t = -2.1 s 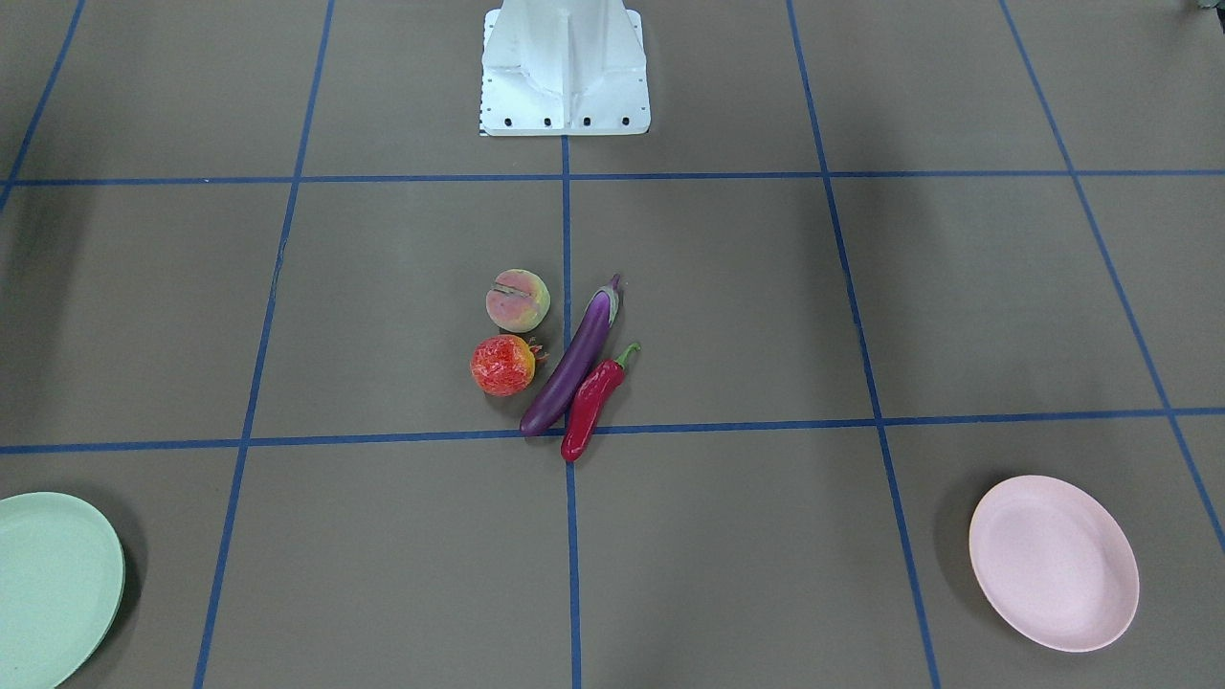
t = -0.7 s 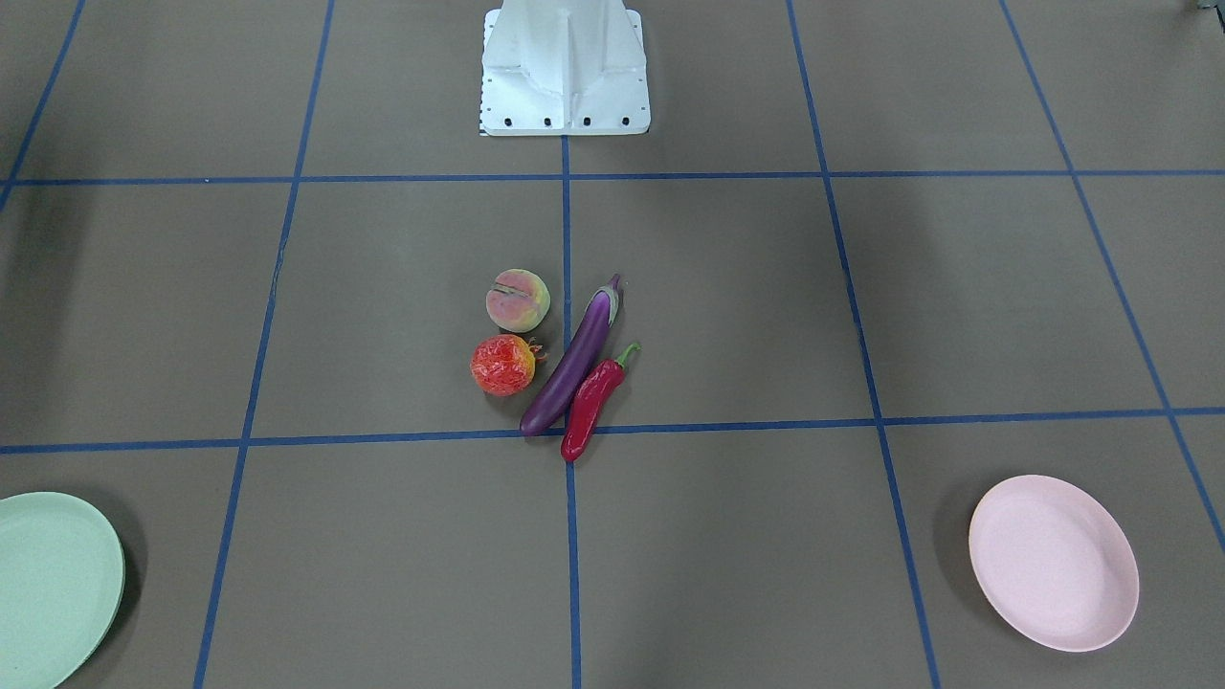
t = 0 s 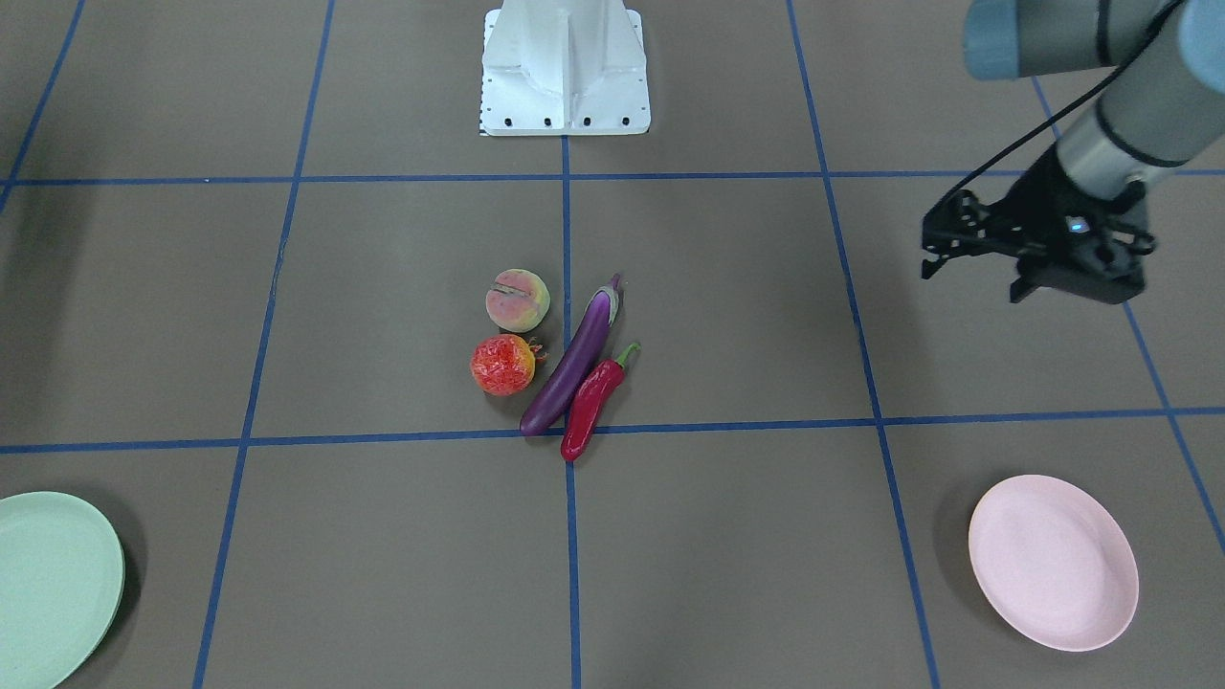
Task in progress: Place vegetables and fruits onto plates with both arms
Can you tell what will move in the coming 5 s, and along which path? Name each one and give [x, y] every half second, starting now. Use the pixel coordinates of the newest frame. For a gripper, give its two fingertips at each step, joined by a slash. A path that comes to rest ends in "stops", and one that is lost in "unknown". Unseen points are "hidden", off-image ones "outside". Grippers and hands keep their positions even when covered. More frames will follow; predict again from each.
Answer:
red chili pepper: [593, 400] [593, 400] [593, 400] [593, 400] [593, 400] [593, 400] [593, 400] [593, 400] [593, 400] [618, 423] [730, 465]
red pomegranate: [503, 364] [503, 364] [503, 364] [503, 364] [503, 364] [503, 364] [503, 364] [503, 364] [502, 364] [473, 352] [459, 346]
robot's left gripper: [999, 299]/[918, 277] [805, 347]/[725, 335] [693, 410]/[616, 409] [648, 441]/[576, 442] [633, 447]/[567, 448] [621, 440]/[565, 441] [614, 435]/[559, 435] [608, 432]/[562, 431] [599, 435]/[574, 435] [624, 468]/[604, 470] [709, 525]/[688, 527]

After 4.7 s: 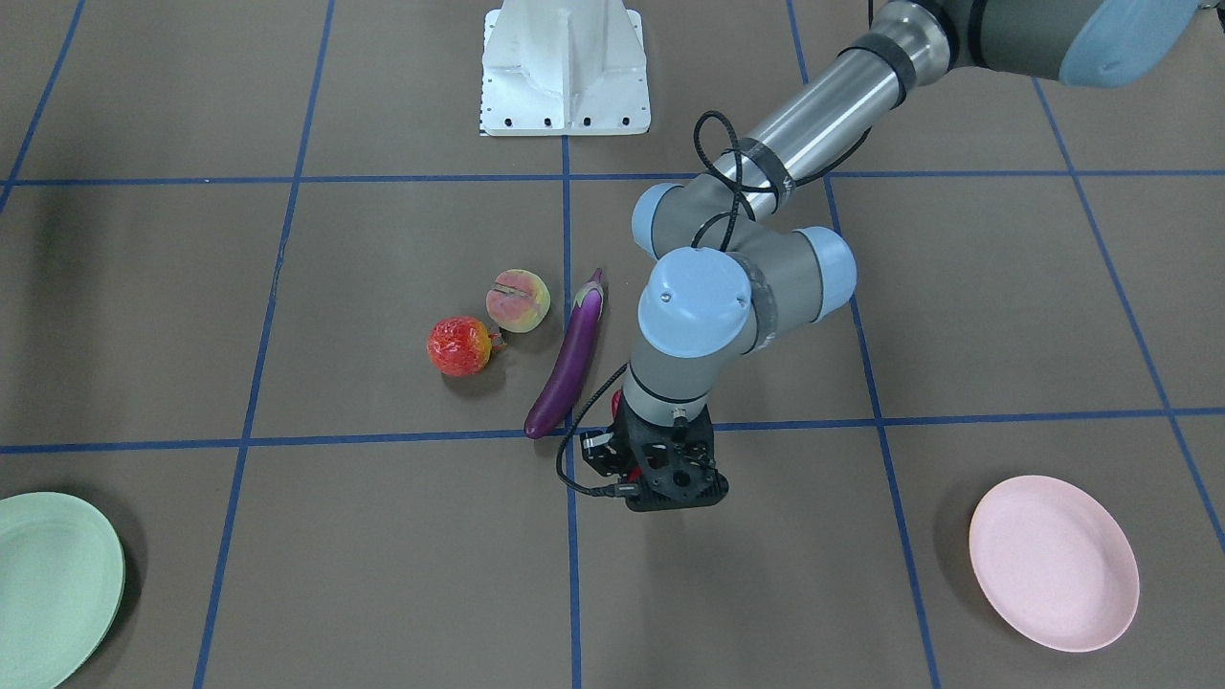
red chili pepper: [630, 434] [790, 483] [951, 532] [1066, 564] [1105, 569] [1144, 573] [1157, 575] [1153, 575] [1127, 570] [1101, 565] [1091, 563]
red pomegranate: [459, 346] [459, 346] [459, 346] [459, 346] [459, 346] [459, 346] [459, 346] [457, 349] [448, 361] [440, 373] [390, 406]
robot's left gripper: [647, 487]/[627, 489] [775, 553]/[752, 555] [1000, 616]/[975, 619] [1104, 627]/[1079, 630] [1156, 632]/[1130, 635] [1176, 635]/[1150, 639] [1185, 637]/[1159, 641] [1186, 639]/[1160, 642] [1167, 631]/[1141, 634] [1120, 611]/[1096, 612] [1128, 607]/[1090, 608]
robot's right gripper: outside [40, 327]/outside [273, 341]/[193, 348] [422, 349]/[344, 352] [482, 366]/[409, 365] [491, 357]/[422, 356] [487, 356]/[419, 354] [490, 352]/[423, 350] [488, 353]/[432, 352] [474, 371]/[412, 369] [450, 391]/[384, 389]

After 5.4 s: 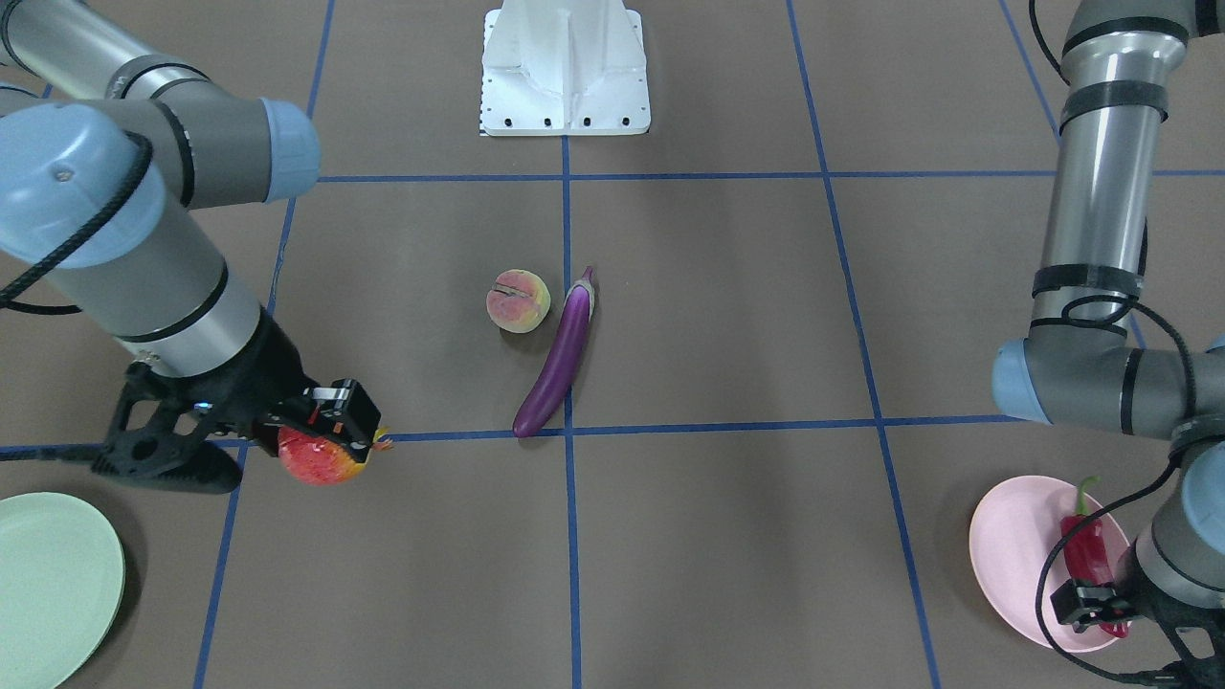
purple eggplant: [559, 356] [559, 356] [559, 356] [559, 356] [559, 356] [559, 356] [559, 359] [558, 367] [557, 375] [626, 417] [718, 469]
red pomegranate: [325, 448] [159, 527] [17, 586] [0, 605] [9, 595] [17, 584] [25, 577] [31, 576] stops
robot's left gripper: [1167, 622]/[1072, 622] [1000, 570]/[909, 571] [719, 460]/[637, 466] [615, 405]/[540, 404] [591, 387]/[520, 384] [587, 388]/[517, 386] [583, 388]/[515, 385] [582, 388]/[518, 385] [562, 394]/[531, 393] [599, 434]/[568, 433] [693, 492]/[658, 493]
robot's right gripper: [364, 445]/[291, 441] [176, 546]/[89, 543] [29, 596]/outside [2, 613]/outside [23, 601]/outside [43, 584]/outside [59, 572]/outside [67, 571]/outside [54, 575]/outside [112, 532]/[19, 534] [311, 446]/[231, 440]

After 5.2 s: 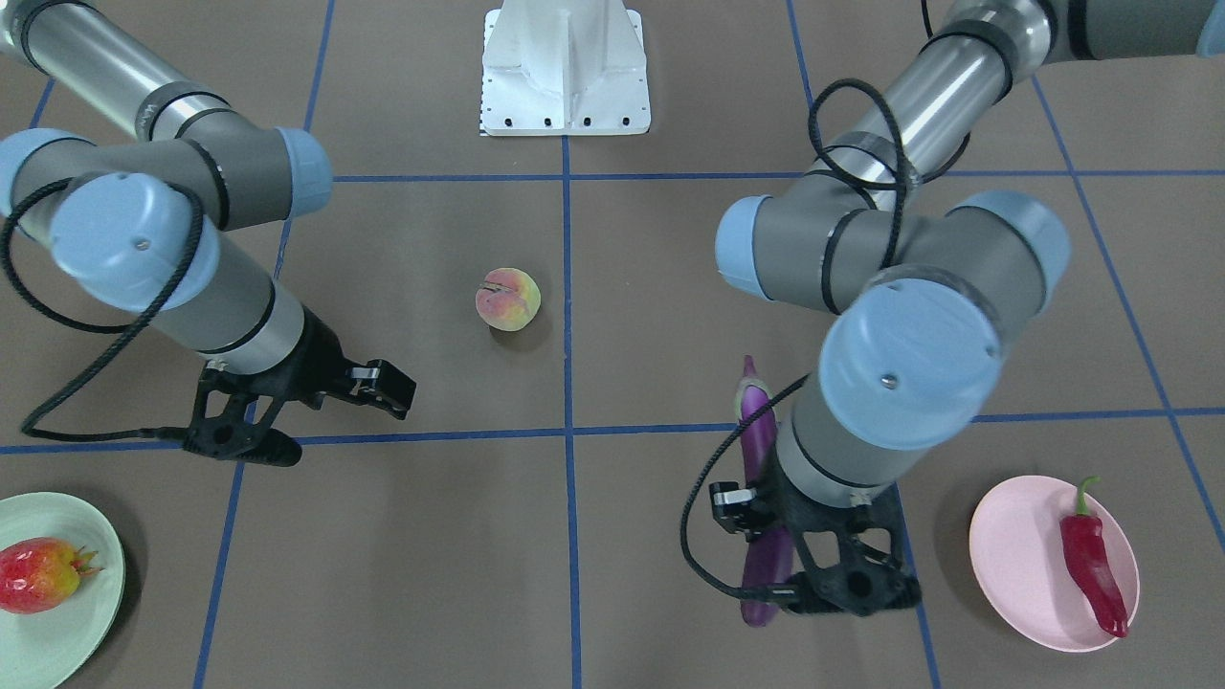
purple eggplant: [764, 496] [935, 543] [1041, 570] [1083, 576] [1085, 577] [1086, 577] [1087, 578] [1082, 575] stops
pink-green peach: [507, 299] [514, 301] [515, 303] [511, 304] [510, 305] [509, 306] [507, 306] [485, 315] [447, 336] [408, 360] hidden
robot's left gripper: [780, 529]/[744, 530] [977, 594]/[937, 596] [1093, 626]/[1051, 628] [1120, 634]/[1077, 637] [1124, 635]/[1082, 637] [1125, 635]/[1083, 637] [1124, 635]/[1082, 636] [1118, 623]/[1078, 624] [1100, 602]/[1061, 601] [1152, 612]/[1058, 603] [1124, 607]/[1021, 592]
robot's right gripper: [392, 410]/[315, 402] [485, 367]/[414, 358] [533, 333]/[466, 323] [543, 318]/[479, 306] [537, 314]/[473, 300] [539, 305]/[477, 292] [534, 305]/[482, 295] [518, 312]/[461, 300] [484, 335]/[422, 321] [447, 361]/[383, 345] [284, 425]/[208, 413]

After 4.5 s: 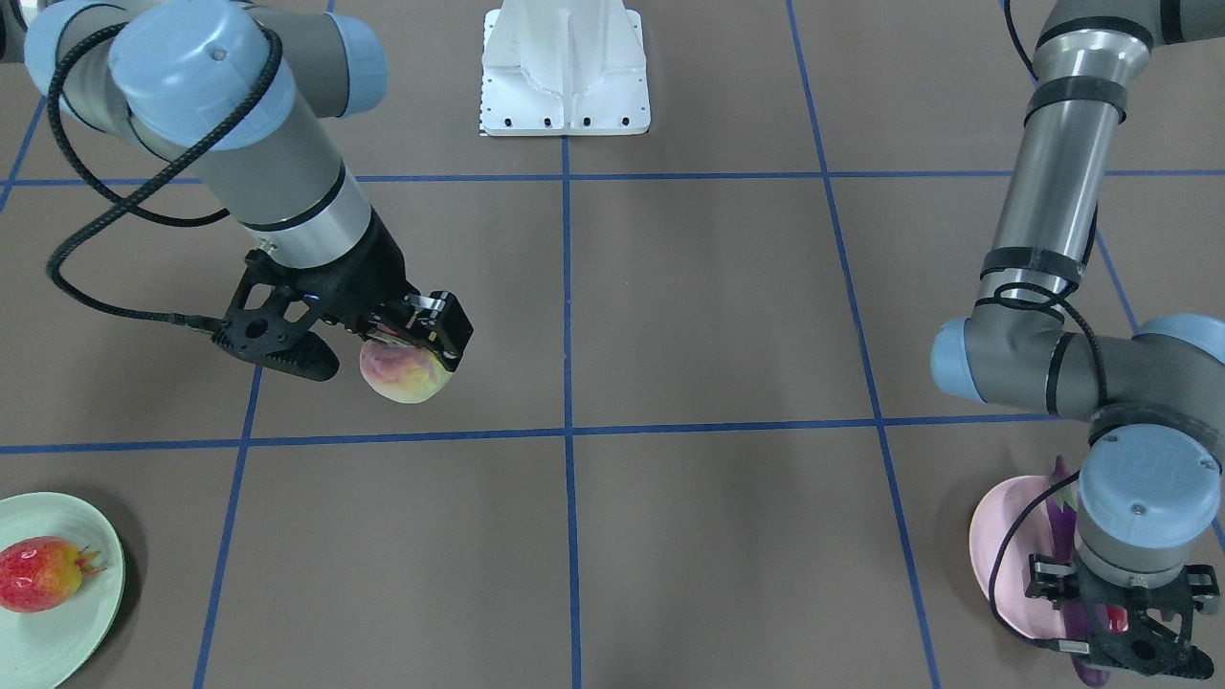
robot's left gripper: [1152, 612]/[1058, 603] [1124, 607]/[1021, 592] [1044, 559]/[943, 550] [1011, 464]/[911, 456] [1057, 313]/[965, 301] [1144, 254]/[1050, 238] [1183, 233]/[1086, 219] [1185, 232]/[1088, 219] [1184, 235]/[1088, 221] [1218, 231]/[1123, 220] outside/[1184, 218]
robot's right gripper: [447, 361]/[383, 345] [284, 425]/[208, 413] [12, 487]/outside outside outside outside outside outside outside outside outside

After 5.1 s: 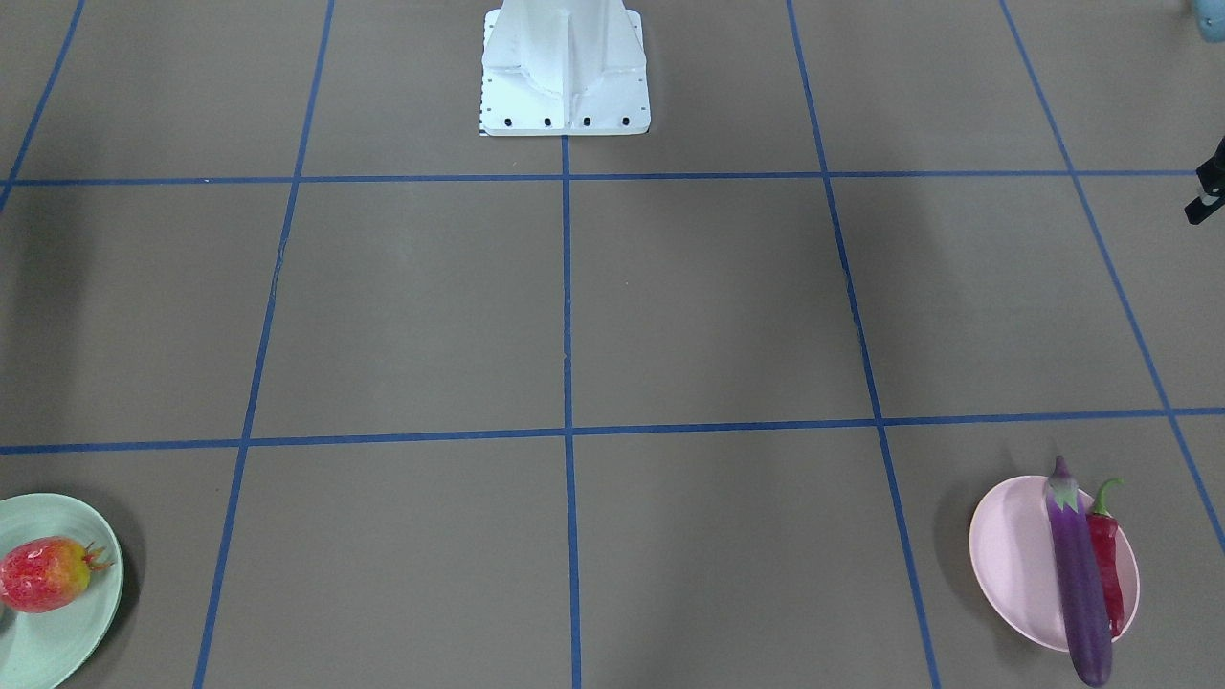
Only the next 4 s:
robot's left gripper: outside/[1190, 220] outside outside stops

